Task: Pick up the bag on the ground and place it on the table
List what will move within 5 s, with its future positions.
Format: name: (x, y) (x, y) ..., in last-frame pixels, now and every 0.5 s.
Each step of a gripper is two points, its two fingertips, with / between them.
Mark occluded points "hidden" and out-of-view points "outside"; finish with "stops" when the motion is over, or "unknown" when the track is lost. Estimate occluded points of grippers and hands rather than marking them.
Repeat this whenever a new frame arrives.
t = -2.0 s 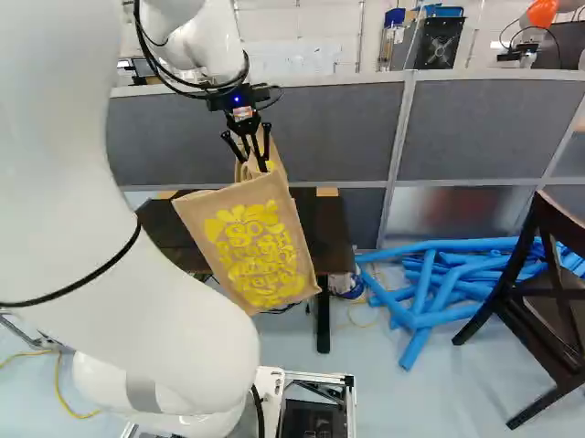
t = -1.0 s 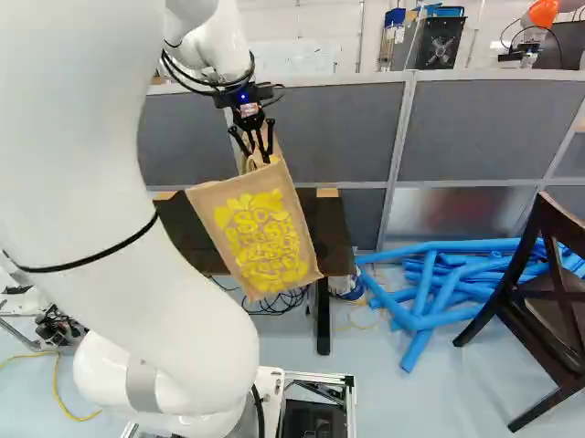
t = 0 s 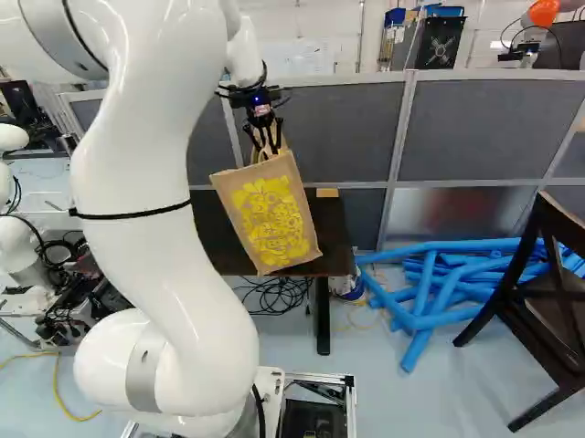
burlap bag with yellow print: (269, 206) (273, 209) (276, 213) (280, 216) stops
black gripper with orange fingertips: (268, 167)/(274, 165) (271, 172)/(277, 170) (274, 176)/(280, 175) (277, 181)/(283, 180) (273, 185)/(288, 182) (264, 184)/(299, 176) (261, 183)/(301, 174) (259, 178)/(299, 169) (257, 171)/(298, 161) (253, 164)/(296, 152) (249, 155)/(294, 144)

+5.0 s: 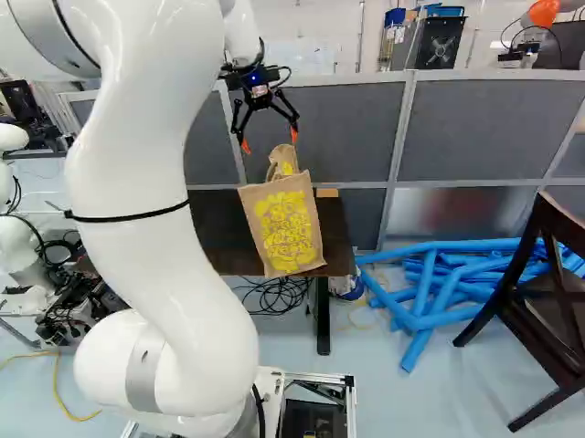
burlap bag with yellow print: (283, 217) (283, 217) (284, 214) (288, 201) (292, 190) (294, 182) stops

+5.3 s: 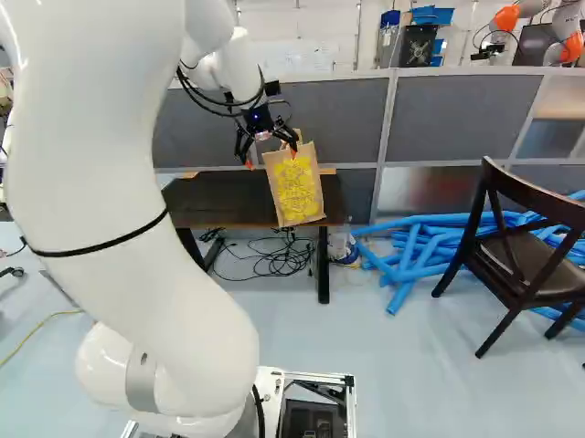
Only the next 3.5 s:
black gripper with orange fingertips: (251, 170)/(293, 160) (251, 179)/(293, 170) (251, 189)/(292, 180) (249, 199)/(290, 192) (247, 212)/(288, 205) (243, 225)/(285, 218) (241, 234)/(283, 226) (240, 237)/(282, 230)

